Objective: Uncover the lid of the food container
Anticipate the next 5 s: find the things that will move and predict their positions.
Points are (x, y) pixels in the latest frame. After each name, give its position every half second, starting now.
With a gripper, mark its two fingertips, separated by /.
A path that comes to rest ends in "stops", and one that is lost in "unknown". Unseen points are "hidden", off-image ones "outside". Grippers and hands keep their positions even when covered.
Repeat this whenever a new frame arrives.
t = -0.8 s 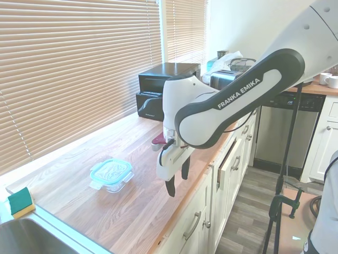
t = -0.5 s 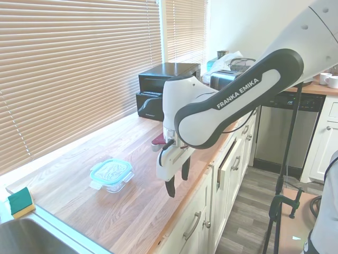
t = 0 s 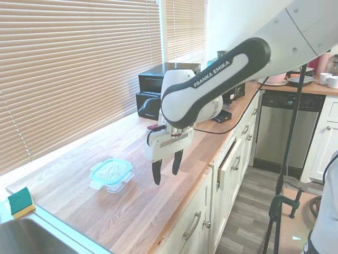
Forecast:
clear lid with blue rim: (111, 172) (111, 172) (111, 172) (111, 172) (111, 172) (111, 172) (111, 172) (110, 171) (110, 170) (109, 168) (103, 171)
gripper: (174, 172)/(158, 181) (154, 164)/(137, 164) (142, 165)/(128, 160) (132, 165)/(120, 157) (128, 167)/(117, 157) (126, 166)/(115, 156) (125, 166)/(115, 156) (124, 163)/(119, 157) (124, 161)/(123, 160) (121, 152)/(121, 152) (110, 148)/(110, 148)

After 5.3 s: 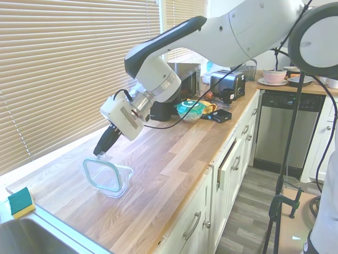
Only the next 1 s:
clear lid with blue rim: (102, 175) (93, 212) (109, 218)
gripper: (99, 154)/(99, 154) (101, 185)/(101, 185) (96, 163)/(96, 163)

